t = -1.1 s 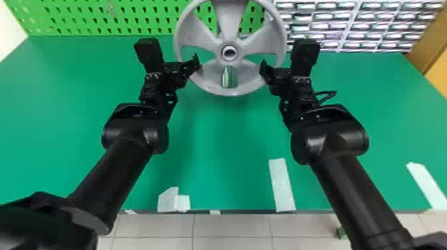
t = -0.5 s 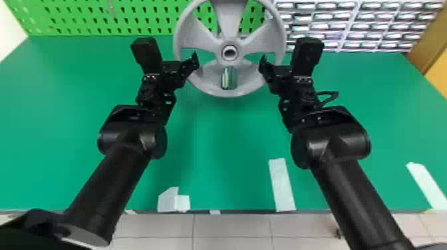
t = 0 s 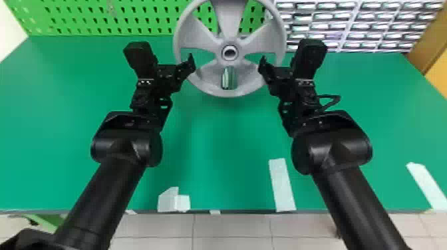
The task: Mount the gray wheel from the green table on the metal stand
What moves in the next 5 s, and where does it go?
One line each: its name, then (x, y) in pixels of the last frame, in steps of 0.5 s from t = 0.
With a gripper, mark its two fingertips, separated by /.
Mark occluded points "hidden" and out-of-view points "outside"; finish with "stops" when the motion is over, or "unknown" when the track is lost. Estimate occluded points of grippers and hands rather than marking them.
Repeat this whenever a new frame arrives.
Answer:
robot's left gripper: (157, 53)/(191, 52) (155, 54)/(190, 54) (150, 55)/(185, 54) (138, 57)/(175, 56) (129, 65)/(166, 63) (122, 72)/(159, 71) (107, 79)/(146, 80) (96, 85)/(137, 86) (89, 84)/(130, 85) (91, 86)/(132, 89) (92, 90)/(133, 93)
robot's right gripper: (268, 54)/(294, 55) (269, 54)/(296, 56) (271, 55)/(298, 58) (273, 58)/(301, 61) (273, 60)/(301, 63) (274, 66)/(302, 66) (286, 78)/(314, 77) (290, 88)/(318, 87) (290, 90)/(318, 89) (290, 92)/(318, 91) (291, 95)/(320, 94)

